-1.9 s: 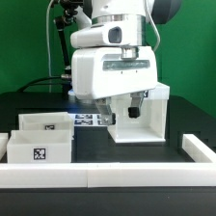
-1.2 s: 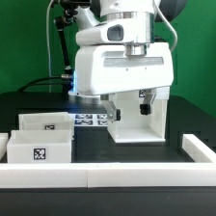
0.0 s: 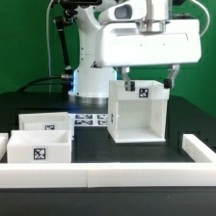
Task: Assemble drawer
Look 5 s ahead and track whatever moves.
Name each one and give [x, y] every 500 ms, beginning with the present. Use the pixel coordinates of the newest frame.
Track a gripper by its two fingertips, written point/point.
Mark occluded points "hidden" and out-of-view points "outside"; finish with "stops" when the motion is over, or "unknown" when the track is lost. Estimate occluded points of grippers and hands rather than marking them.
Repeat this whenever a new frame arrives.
white open-front drawer housing: [138, 111] [138, 111] [138, 111] [138, 111] [138, 111] [138, 111] [138, 112] [137, 114] [137, 124] [138, 130] [139, 130]
gripper: [135, 89]/[167, 86] [144, 79]/[174, 77] [142, 77]/[172, 75] [146, 80]/[173, 78] [148, 90]/[174, 88] [156, 89]/[165, 88] [160, 89]/[161, 89] [159, 90]/[161, 90] [161, 98]/[163, 97] [165, 103]/[167, 102] [167, 102]/[169, 102]

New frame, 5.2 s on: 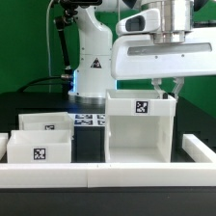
white open-front drawer housing: [140, 129] [141, 127] [146, 125] [156, 126] [164, 129] [173, 133] [177, 135] stops
gripper: [168, 103]/[170, 103] [173, 102]/[175, 102] [171, 102]/[173, 102] [174, 101]/[175, 101] [178, 107]/[179, 107] [186, 112]/[187, 113] [189, 115]/[190, 115] [181, 114]/[197, 119] [160, 95]/[193, 93] [153, 93]/[190, 89] [133, 95]/[175, 87]

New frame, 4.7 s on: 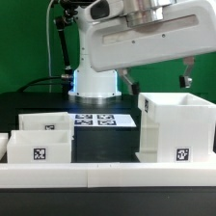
white drawer tray with knob: [40, 149] [40, 149] [40, 149] [40, 149] [40, 149] [40, 149] [40, 149] [40, 149] [40, 149] [41, 149] [45, 147]
gripper: [138, 93]/[179, 87] [128, 94]/[169, 86] [73, 97]/[112, 93] [65, 102]/[105, 98] [51, 125]/[87, 122] [47, 131]/[83, 129] [48, 145]/[83, 143] [50, 152]/[84, 150] [61, 151]/[75, 150] [67, 151]/[69, 151] [71, 148]/[73, 148]

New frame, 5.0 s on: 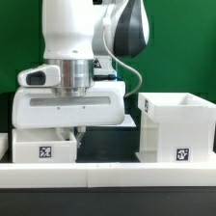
white drawer tray with knob: [45, 147] [51, 145] [58, 144] [67, 145] [84, 147] [98, 149] [108, 149] [114, 151] [116, 152] [118, 152] [122, 152]
gripper: [71, 148]/[73, 148] [74, 143]/[76, 143] [76, 143]/[77, 142] [72, 143]/[73, 143] [83, 144]/[83, 143] [84, 144]/[84, 144] [97, 145]/[97, 144] [100, 144]/[100, 144] [102, 145]/[102, 145] [108, 146]/[108, 146] [110, 147]/[109, 146]

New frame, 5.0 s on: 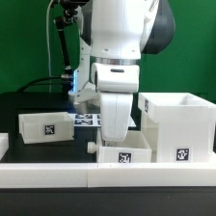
white drawer tray with knob: [122, 152] [118, 152] [118, 152] [121, 153] [127, 154] [134, 154] [138, 154] stops
gripper: [110, 147]/[109, 146] [100, 147]/[99, 146] [104, 148]/[104, 147] [105, 149]/[105, 148] [114, 150]/[113, 149] [118, 150]/[118, 149] [125, 150]/[125, 149] [124, 152]/[122, 147] [125, 142]/[122, 131] [101, 134]/[97, 120] [93, 139]/[89, 124]

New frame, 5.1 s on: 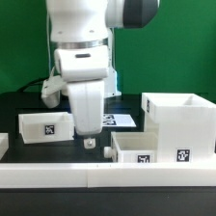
white drawer tray with knob: [139, 155] [139, 155] [139, 155] [139, 155] [145, 154] [152, 154] [167, 154] [171, 154] stops
gripper: [90, 144]/[87, 128] [85, 151]/[84, 134] [94, 153]/[92, 139] [97, 155]/[96, 142] [108, 157]/[105, 144] [124, 155]/[118, 142] [141, 155]/[133, 142] [141, 155]/[135, 142] [90, 148]/[93, 136] [63, 127]/[72, 119] [57, 125]/[70, 117]

